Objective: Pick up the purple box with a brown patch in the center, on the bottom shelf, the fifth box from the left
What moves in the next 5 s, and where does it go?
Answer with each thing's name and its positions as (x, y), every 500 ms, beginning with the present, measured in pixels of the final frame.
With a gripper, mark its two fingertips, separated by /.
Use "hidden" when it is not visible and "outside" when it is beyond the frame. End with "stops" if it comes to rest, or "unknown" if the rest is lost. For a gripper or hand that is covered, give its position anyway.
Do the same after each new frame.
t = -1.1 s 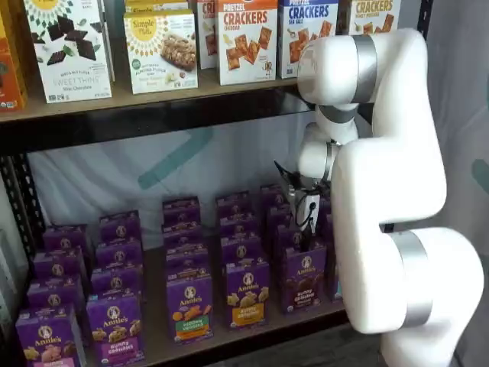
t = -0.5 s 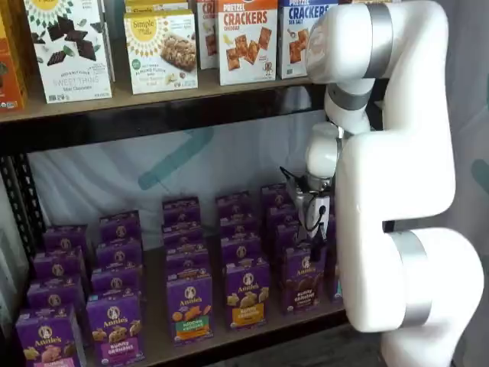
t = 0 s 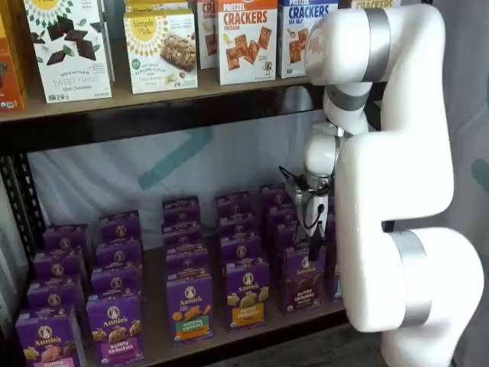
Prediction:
robot gripper: (313, 261)/(305, 248) (311, 260)/(302, 247) (311, 261)/(302, 248) (311, 264)/(303, 251) (310, 268)/(302, 255) (308, 270)/(302, 258) (307, 269)/(303, 261) (307, 269)/(303, 262) (307, 271)/(304, 264) stops

